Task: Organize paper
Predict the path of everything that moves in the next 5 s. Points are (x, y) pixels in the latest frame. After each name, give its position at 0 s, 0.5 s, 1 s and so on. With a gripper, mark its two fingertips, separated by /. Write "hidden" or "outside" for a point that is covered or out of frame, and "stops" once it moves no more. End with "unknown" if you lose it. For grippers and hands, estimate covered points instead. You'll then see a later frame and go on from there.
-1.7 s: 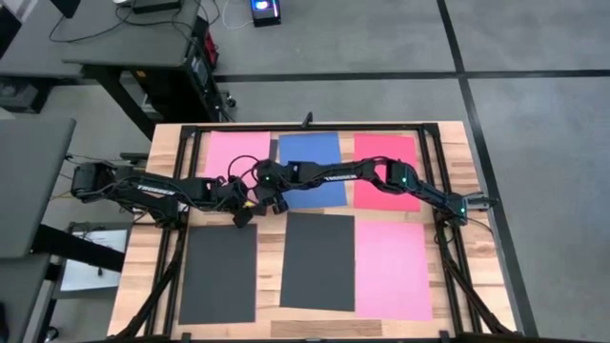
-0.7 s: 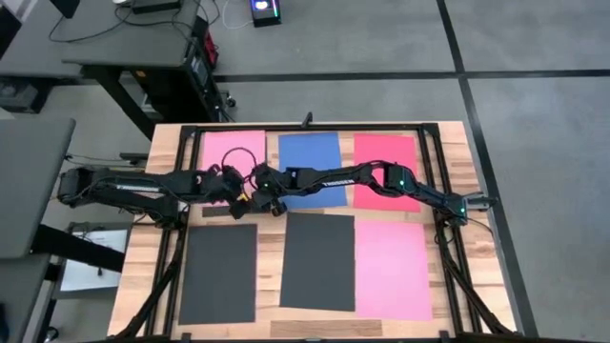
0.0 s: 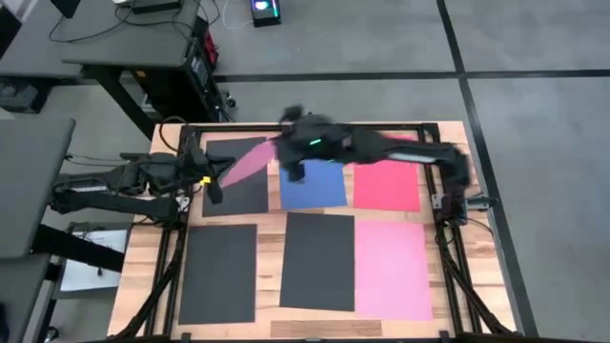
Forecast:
pink paper sheet: (248, 164) (314, 177) (365, 195) (357, 223) (357, 222) (360, 221) (368, 234) (371, 246) (370, 255) (378, 250) (378, 221)
robot's left gripper: (235, 159)/(235, 159) (252, 167)/(252, 167) (287, 197)/(287, 197) (301, 208)/(301, 216) (321, 204)/(320, 220) (335, 210)/(333, 224) (335, 225)/(335, 225) (339, 235)/(339, 235) (337, 234)/(337, 234) (342, 226)/(342, 226) (346, 222)/(346, 222)
robot's right gripper: (280, 131)/(280, 131) (366, 153)/(366, 153) (386, 210)/(386, 210) (384, 209)/(384, 209) (384, 210)/(384, 210) (385, 211)/(385, 211) (398, 241)/(398, 241) (390, 249)/(390, 249) (395, 266)/(395, 266) (410, 238)/(410, 238) (411, 204)/(411, 204)

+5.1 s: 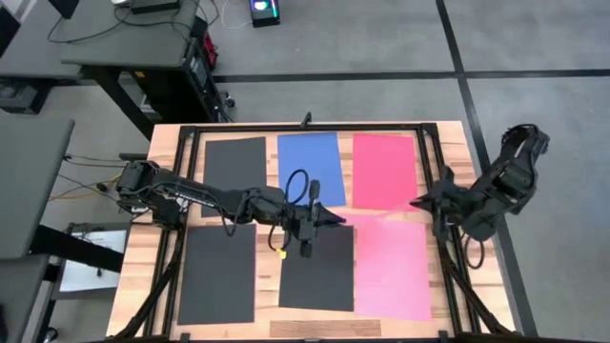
pink paper sheet: (377, 215) (381, 232) (384, 238) (387, 244) (393, 255) (393, 263) (382, 279) stops
robot's left gripper: (346, 221)/(346, 221) (354, 239)/(354, 239) (361, 255)/(361, 255) (352, 258)/(351, 259) (334, 256)/(331, 263) (323, 256)/(321, 263) (320, 256)/(318, 263) (314, 252)/(313, 259) (301, 248)/(301, 254) (288, 255)/(288, 261) (293, 248)/(293, 254)
robot's right gripper: (410, 202)/(410, 202) (410, 221)/(410, 221) (420, 245)/(420, 245) (435, 266)/(435, 266) (435, 291)/(435, 291) (428, 302)/(429, 300) (425, 300)/(429, 287) (400, 280)/(406, 269) (386, 268)/(392, 259) stops

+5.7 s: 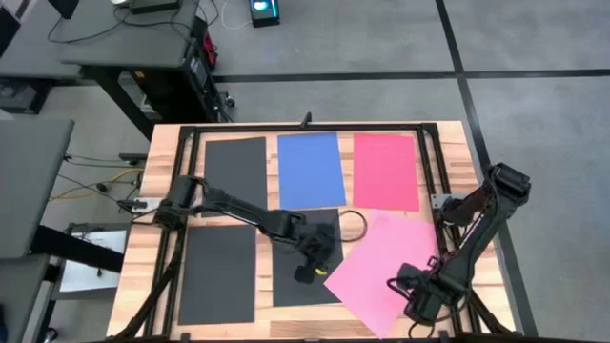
pink paper sheet: (382, 279) (382, 279) (382, 279) (379, 277) (373, 276) (367, 277) (366, 277) (366, 278) (366, 280) (374, 281) (385, 282)
pink paper sheet: (398, 263) (398, 263) (398, 263) (395, 262) (389, 260) (380, 258) stops
robot's left gripper: (333, 263)/(330, 269) (343, 259)/(340, 265) (339, 251)/(336, 258) (334, 255)/(332, 261) (328, 255)/(326, 261) (333, 250)/(331, 257) (307, 247)/(305, 253) stops
robot's right gripper: (420, 300)/(424, 294) (426, 294)/(426, 294) (429, 286)/(429, 286) (422, 283)/(422, 283) (417, 283)/(417, 283) (412, 281)/(412, 281) (386, 288)/(386, 288) (365, 315)/(365, 310) (374, 332)/(374, 323) (392, 335)/(392, 326) (389, 329)/(391, 320)

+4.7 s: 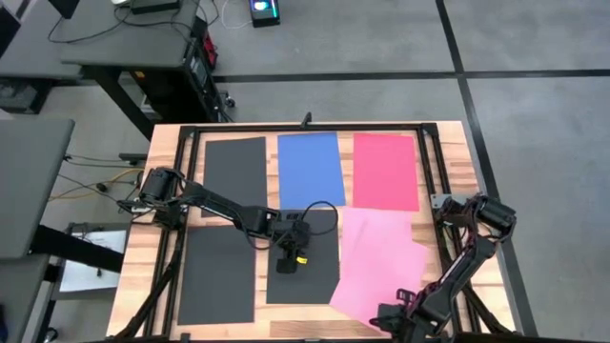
pink paper sheet: (379, 282) (385, 282) (385, 282) (385, 282) (384, 283) (387, 278) (389, 273) (388, 271) (387, 269) stops
black paper sheet: (303, 256) (303, 256) (303, 256) (303, 256) (303, 256) (303, 256) (301, 258) (298, 261) (294, 265) stops
robot's left gripper: (307, 248)/(306, 254) (307, 248)/(306, 254) (307, 248)/(305, 254) (308, 249)/(306, 256) (309, 250)/(307, 256) (309, 250)/(308, 257) (315, 247)/(313, 254) (322, 236)/(321, 242) (303, 254)/(301, 261) (314, 247)/(312, 254) (339, 218)/(337, 224)
robot's right gripper: (400, 338)/(401, 330) (388, 288)/(393, 282) (394, 275)/(406, 264) (408, 265)/(422, 259) (400, 265)/(413, 260) (404, 260)/(416, 251) (399, 251)/(409, 242) (398, 251)/(409, 241) (398, 251)/(409, 242) (397, 251)/(407, 241) (383, 251)/(393, 240)

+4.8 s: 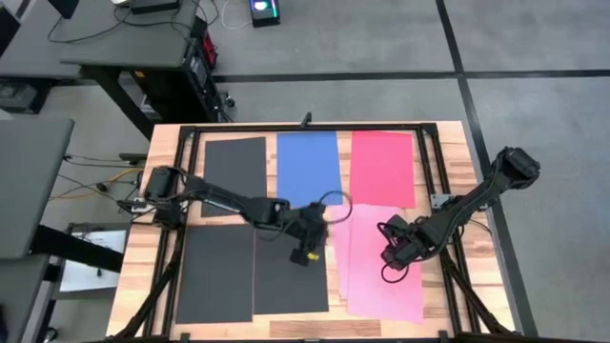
pink paper sheet: (386, 267) (386, 267) (384, 269) (379, 272) (375, 267) stops
robot's left gripper: (332, 234)/(330, 241) (343, 216)/(341, 223) (338, 224)/(336, 230) (338, 231)/(336, 237) (342, 233)/(339, 239) (339, 229)/(337, 235) (330, 235)/(328, 241) (329, 234)/(328, 240) (330, 237)/(329, 243) stops
robot's right gripper: (390, 250)/(401, 239) (385, 251)/(395, 239) (405, 250)/(416, 239) (410, 251)/(419, 243) (400, 241)/(409, 232) (402, 236)/(410, 227) (410, 238)/(419, 230) (412, 240)/(416, 236) (409, 237)/(413, 234) (406, 234)/(411, 231) (404, 232)/(408, 229)

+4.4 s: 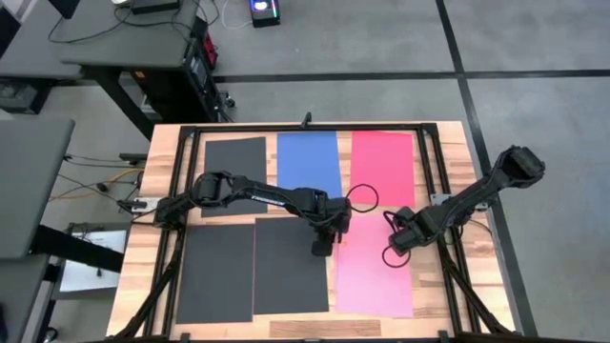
robot's left gripper: (331, 237)/(330, 243) (333, 238)/(332, 244) (331, 233)/(330, 239) (330, 237)/(329, 244) (329, 238)/(328, 244) (328, 240)/(327, 246) (330, 240)/(330, 246) (333, 240)/(332, 246) (332, 238)/(331, 245) (327, 252)/(326, 259) (334, 277)/(332, 284)
robot's right gripper: (407, 234)/(411, 231) (404, 233)/(408, 229) (404, 231)/(409, 228) (405, 231)/(409, 228) (405, 232)/(409, 228) (404, 232)/(409, 229) (402, 230)/(406, 227) (399, 229)/(402, 226) (401, 227)/(405, 224) (404, 241)/(407, 237) (418, 271)/(423, 268)

